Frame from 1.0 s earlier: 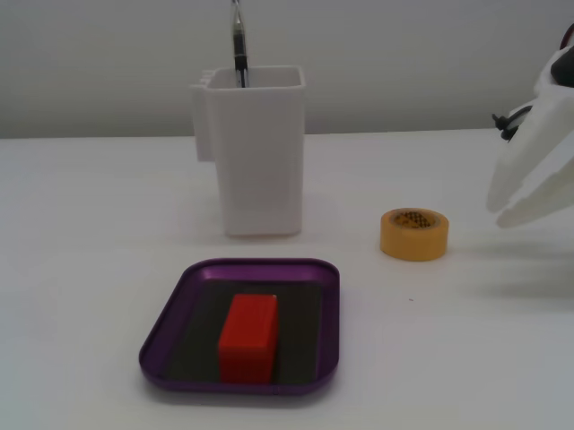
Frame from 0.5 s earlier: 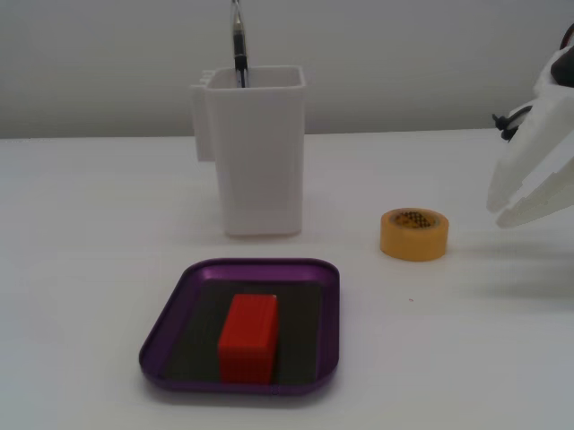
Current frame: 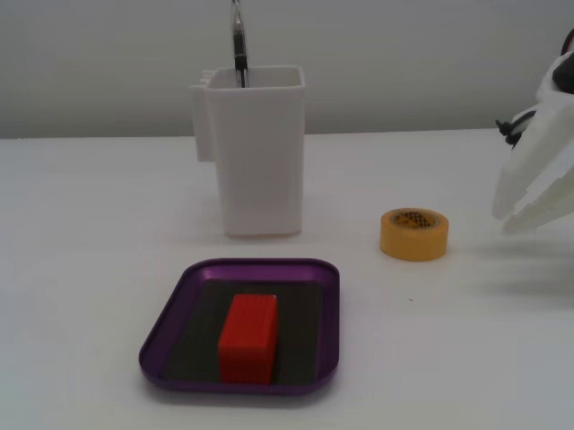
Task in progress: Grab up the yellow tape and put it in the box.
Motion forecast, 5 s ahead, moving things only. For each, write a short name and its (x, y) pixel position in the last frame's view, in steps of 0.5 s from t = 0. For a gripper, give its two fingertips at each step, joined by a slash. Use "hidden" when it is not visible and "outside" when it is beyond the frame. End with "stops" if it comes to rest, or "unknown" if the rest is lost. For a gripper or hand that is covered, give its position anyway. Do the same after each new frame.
yellow tape roll: (414, 234) (414, 234) (414, 234) (414, 234) (418, 232) (432, 201) (420, 124) (330, 199) (272, 231) (265, 290) (260, 290)
white robot gripper: (498, 217)/(505, 229) (477, 191)/(485, 204) (441, 152)/(486, 170) (421, 201)/(482, 209) (426, 238)/(485, 245) (446, 208)/(468, 215) (438, 142)/(456, 159) (347, 210)/(371, 224) (287, 238)/(313, 251) (289, 259)/(318, 268) (266, 203)/(335, 216)

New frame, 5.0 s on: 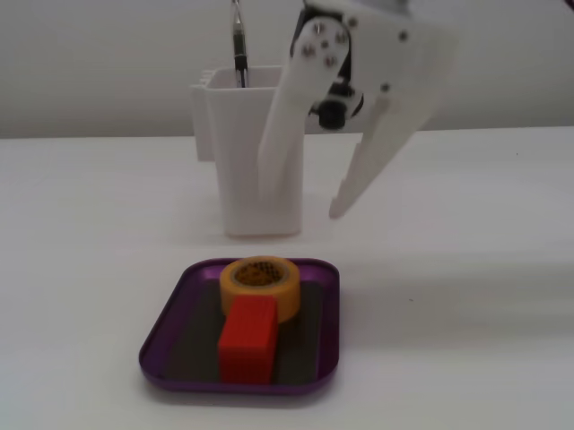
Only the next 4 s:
white robot gripper: (266, 203)/(335, 216) (377, 89)/(468, 99) (465, 116)/(523, 153) (468, 197)/(514, 231) (462, 188)/(500, 221) (482, 203)/(504, 224) (493, 212)/(506, 226) stops

